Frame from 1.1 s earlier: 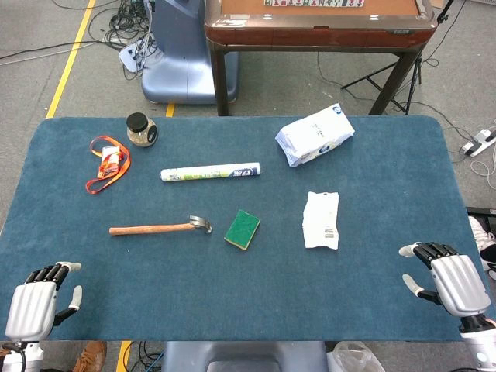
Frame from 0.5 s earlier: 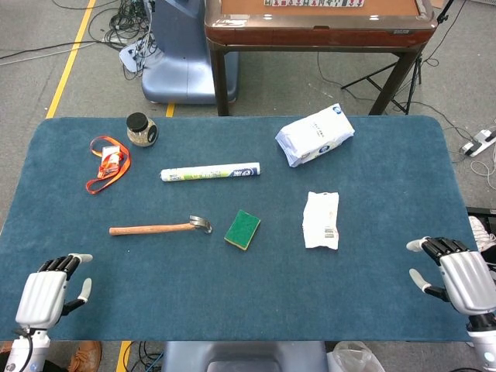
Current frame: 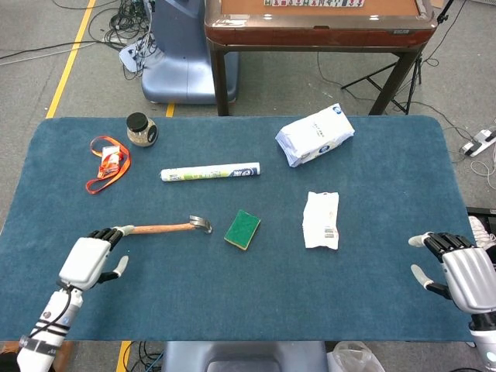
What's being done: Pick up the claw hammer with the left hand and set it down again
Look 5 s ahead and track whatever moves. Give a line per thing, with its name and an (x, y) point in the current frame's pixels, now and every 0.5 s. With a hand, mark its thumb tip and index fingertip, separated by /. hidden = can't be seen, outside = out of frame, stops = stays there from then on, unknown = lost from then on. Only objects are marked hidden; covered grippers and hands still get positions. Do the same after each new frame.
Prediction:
claw hammer with wooden handle: (161, 227) (161, 227) (161, 227) (161, 227) (161, 227) (161, 228) (161, 227) (162, 223) (176, 219) (197, 221) (197, 217)
left robot hand: (126, 257)/(133, 228) (152, 243)/(161, 211) (165, 238)/(173, 214) (169, 236)/(174, 218) (172, 235)/(175, 220) (174, 234)/(176, 221) (176, 232)/(178, 220) (179, 227)/(182, 216) (194, 225)/(199, 213) (211, 229)/(219, 219) (212, 226)/(219, 215)
right robot hand: (412, 266)/(409, 242) (418, 270)/(415, 246) (422, 272)/(419, 248) (424, 273)/(421, 249) (426, 274)/(423, 249) stops

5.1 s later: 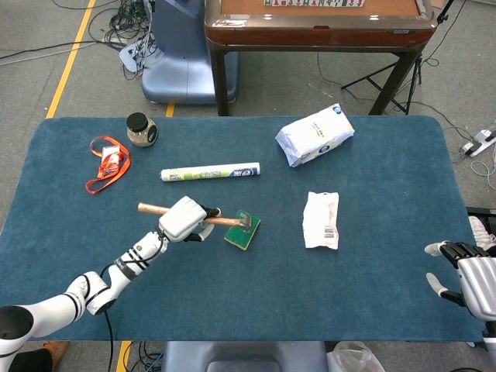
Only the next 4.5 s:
claw hammer with wooden handle: (196, 216) (195, 218) (192, 216) (189, 209) (188, 202) (190, 216) (189, 215) (165, 213) (160, 227) (160, 230)
left robot hand: (212, 225)/(219, 214) (210, 226)/(217, 216) (208, 224)/(214, 213) (204, 215)/(210, 203) (201, 208)/(206, 196) (205, 222)/(211, 212) (205, 222)/(212, 211) (182, 218)/(188, 208) (171, 224)/(178, 193) (125, 236)/(120, 197)

